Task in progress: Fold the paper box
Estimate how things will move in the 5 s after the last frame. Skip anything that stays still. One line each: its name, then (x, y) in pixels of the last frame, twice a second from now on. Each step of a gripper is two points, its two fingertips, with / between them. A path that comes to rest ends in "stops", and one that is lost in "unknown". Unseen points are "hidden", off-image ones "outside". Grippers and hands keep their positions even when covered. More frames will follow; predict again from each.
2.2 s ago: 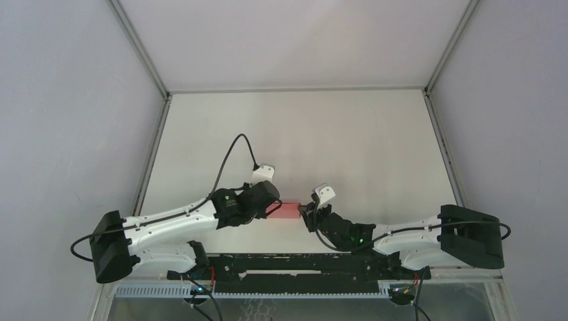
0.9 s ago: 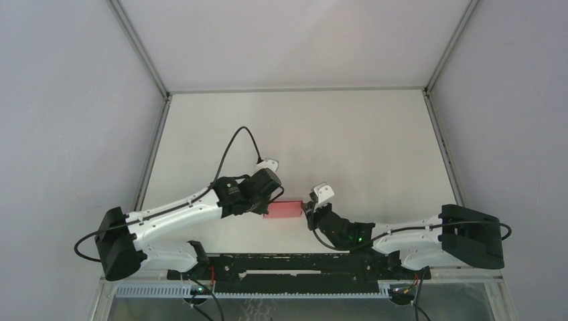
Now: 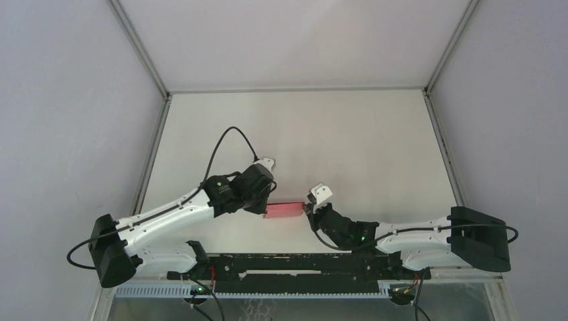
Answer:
pink paper box: (284, 209) (289, 207) (293, 205) (296, 203) (298, 202) stops
robot's left gripper: (266, 206)/(266, 206) (270, 207)/(270, 207) (273, 204)/(273, 204) (277, 203)/(277, 203) stops
robot's right gripper: (303, 206)/(303, 206) (304, 204)/(307, 202) (307, 202)/(311, 200) (314, 195)/(320, 193) (308, 194)/(309, 194) (302, 202)/(302, 202) (300, 204)/(300, 204) (300, 203)/(300, 202) (296, 200)/(298, 199) (293, 197)/(294, 197) (291, 196)/(292, 196)

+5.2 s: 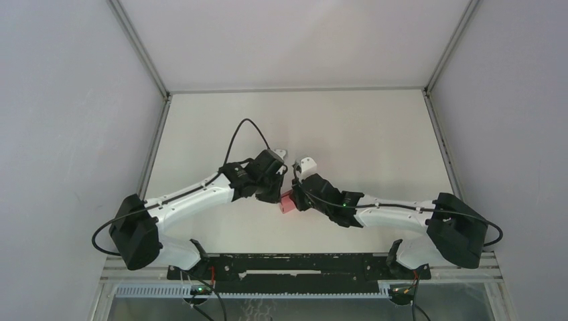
robot's left gripper: (280, 200)/(280, 200) (281, 200)/(281, 200) (282, 199)/(282, 199) (282, 198)/(282, 198) (282, 196)/(282, 196) (282, 196)/(282, 196) (284, 198)/(284, 198) (283, 198)/(283, 198) (283, 200)/(283, 200) (275, 196)/(275, 196) (264, 186)/(264, 186)
robot's right gripper: (291, 196)/(292, 195) (290, 195)/(291, 195) (290, 195)/(291, 194) (290, 195)/(291, 194) (291, 194)/(292, 194) (290, 194)/(291, 193) (290, 194)/(291, 194) (290, 194)/(291, 193) (290, 193)/(291, 193) (294, 196)/(298, 195) (302, 185)/(310, 181)

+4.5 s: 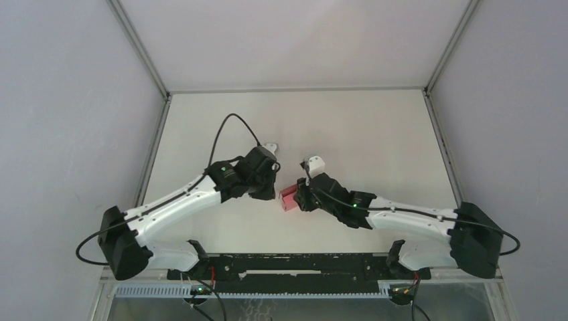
robot's left gripper: (274, 194)/(274, 194) (265, 185)/(265, 185) (276, 180)/(276, 180) (296, 185)/(296, 185) (296, 188)/(296, 188) (297, 189)/(297, 189) (295, 186)/(295, 186) (291, 187)/(291, 187) (289, 184)/(289, 184) (287, 182)/(287, 182) (279, 177)/(284, 177)
robot's right gripper: (295, 196)/(300, 194) (303, 186)/(310, 183) (311, 211)/(316, 209) (293, 201)/(299, 198) (293, 202)/(298, 199) (292, 202)/(297, 199) (292, 195)/(298, 192) (299, 186)/(305, 184) (319, 171)/(323, 170) (308, 172)/(311, 169) (307, 173)/(310, 170)

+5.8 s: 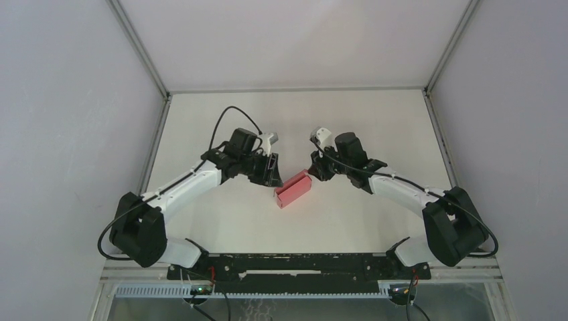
robot's left gripper: (273, 183)/(282, 185) (265, 182)/(274, 185) (278, 205)/(282, 206) (284, 213)/(289, 213) (278, 207)/(281, 207) (270, 198)/(273, 198) (267, 193)/(271, 193) stops
robot's right gripper: (309, 170)/(312, 168) (309, 170)/(314, 164) (299, 147)/(304, 142) (299, 160)/(303, 157) (309, 184)/(313, 181) (307, 188)/(311, 184) (315, 178)/(325, 170) (300, 197)/(312, 181) (293, 203)/(305, 185) (295, 202)/(305, 187) (295, 202)/(302, 191)

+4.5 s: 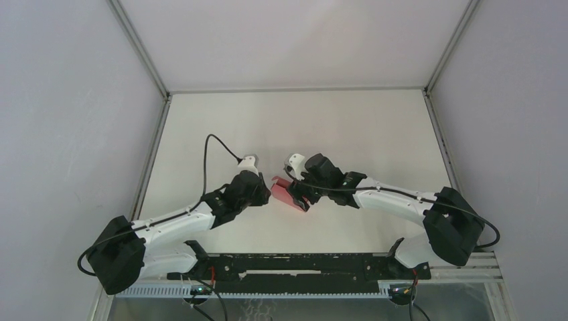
pink paper box: (291, 194) (291, 193) (291, 194) (291, 199) (289, 206) stops
robot's left gripper: (265, 192)/(269, 192) (263, 191)/(267, 191) (254, 185)/(264, 185) (263, 180)/(268, 182) (267, 181)/(272, 183) (261, 189)/(266, 190) (263, 193)/(267, 194) (265, 194)/(269, 195) (264, 194)/(271, 197) (265, 192)/(272, 195) (270, 193)/(274, 195)
robot's right gripper: (295, 202)/(305, 187) (296, 202)/(302, 191) (296, 198)/(300, 193) (297, 203)/(300, 198) (297, 207)/(299, 203) stops

